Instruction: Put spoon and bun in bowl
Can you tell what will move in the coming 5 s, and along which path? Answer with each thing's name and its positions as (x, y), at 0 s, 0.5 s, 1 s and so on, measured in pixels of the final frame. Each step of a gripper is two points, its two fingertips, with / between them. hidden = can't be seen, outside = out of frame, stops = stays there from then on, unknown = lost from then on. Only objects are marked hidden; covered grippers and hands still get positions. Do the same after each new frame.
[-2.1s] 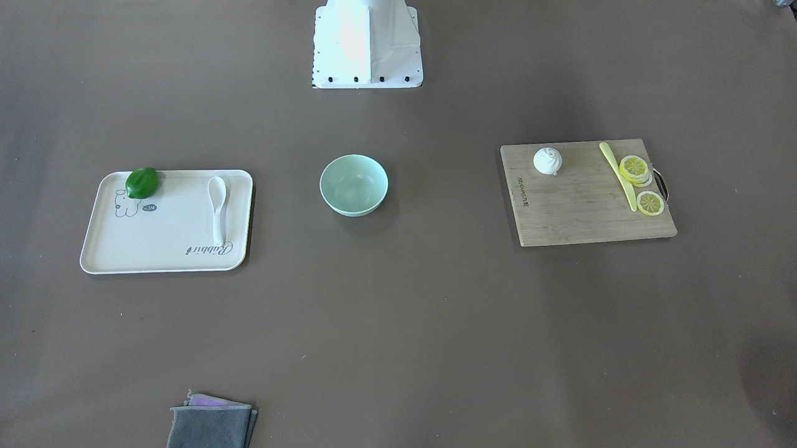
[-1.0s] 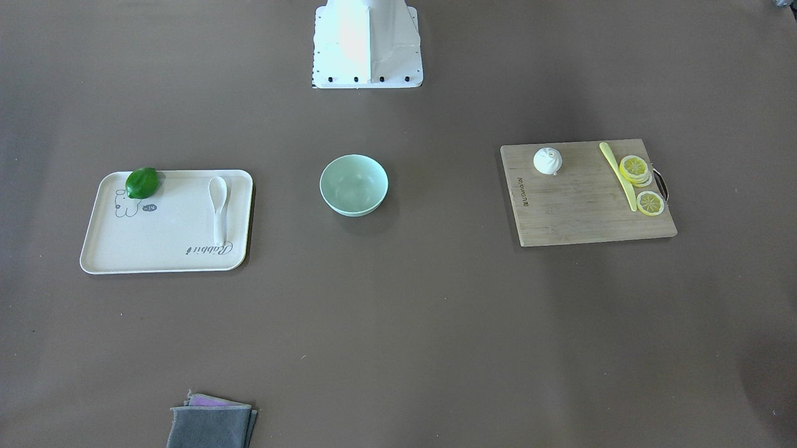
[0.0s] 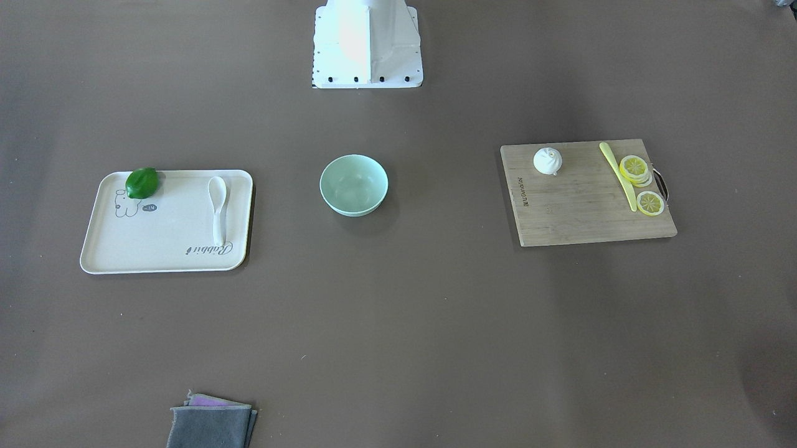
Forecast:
robot's left gripper: outside outside outside outside outside/(784, 190) outside/(775, 198) outside/(775, 199) outside/(775, 200) outside/(775, 200) outside/(775, 200) outside/(755, 201)
robot's right gripper: outside outside outside outside (143, 230)/(92, 246) (215, 216)/(170, 226) (236, 210)/(194, 218) (232, 216)/(198, 223) (227, 228)/(201, 233) (221, 227)/(214, 228) (224, 223)/(217, 224)

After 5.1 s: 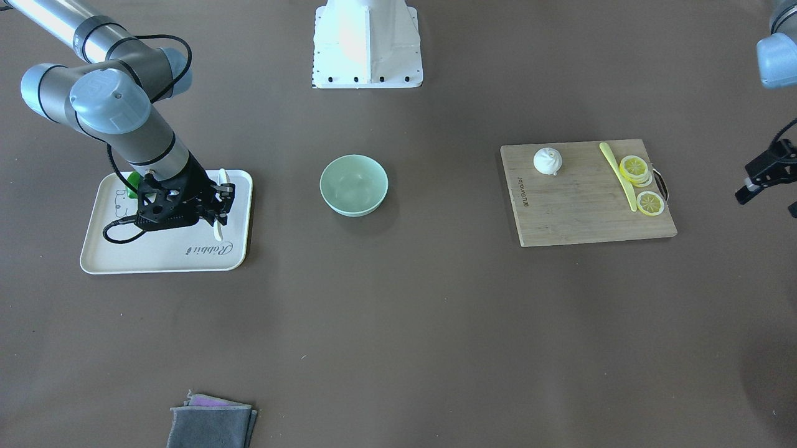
white ceramic spoon: (220, 202) (256, 195) (283, 187) (306, 178) (320, 172) (324, 170) (333, 175) (346, 187) (359, 198) stops
white steamed bun: (547, 161) (547, 161) (547, 161) (547, 161) (545, 160) (541, 160) (526, 158) (499, 156) (471, 153) (415, 164) (363, 175)
robot's left gripper: (788, 213)/(738, 200) (671, 194)/(626, 183) (605, 184)/(564, 176) (569, 176)/(530, 170) (570, 169)/(533, 164) (550, 166)/(534, 162) (530, 157)/(521, 155) (493, 161)/(488, 159) (471, 158)/(465, 157) (419, 153)/(413, 152) (372, 182)/(366, 181)
robot's right gripper: (227, 223)/(219, 224) (256, 221)/(248, 221) (293, 208)/(285, 208) (315, 199)/(307, 199) (327, 193)/(319, 194) (331, 191)/(323, 191) (339, 188)/(331, 189) (355, 204)/(348, 204) (368, 205)/(339, 208) (324, 192)/(277, 198) (252, 196)/(203, 204)

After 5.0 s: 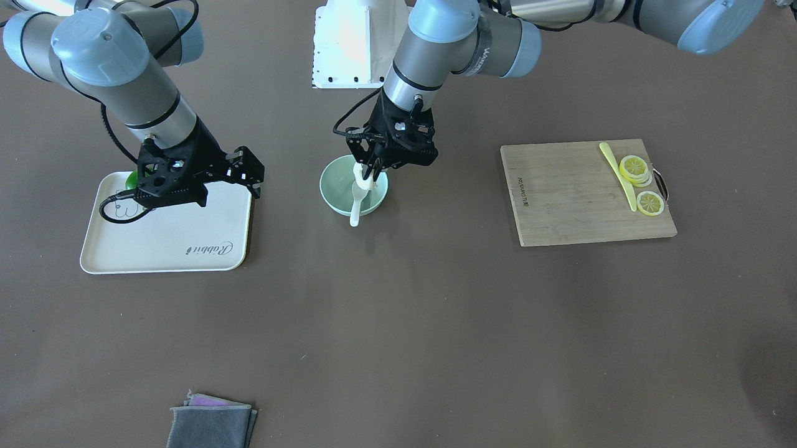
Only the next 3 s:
white steamed bun: (364, 174) (353, 186) (345, 192) (343, 186) stops
robot's left gripper: (373, 178)/(367, 177) (365, 198)/(359, 197) (359, 204)/(344, 203) (390, 201)/(344, 193) (519, 199)/(468, 189) (713, 202)/(656, 198) outside
robot's right gripper: (256, 196)/(207, 203) (226, 197)/(176, 208) (215, 201)/(164, 212) (186, 211)/(134, 219) (124, 214)/(70, 222) (5, 208)/outside outside

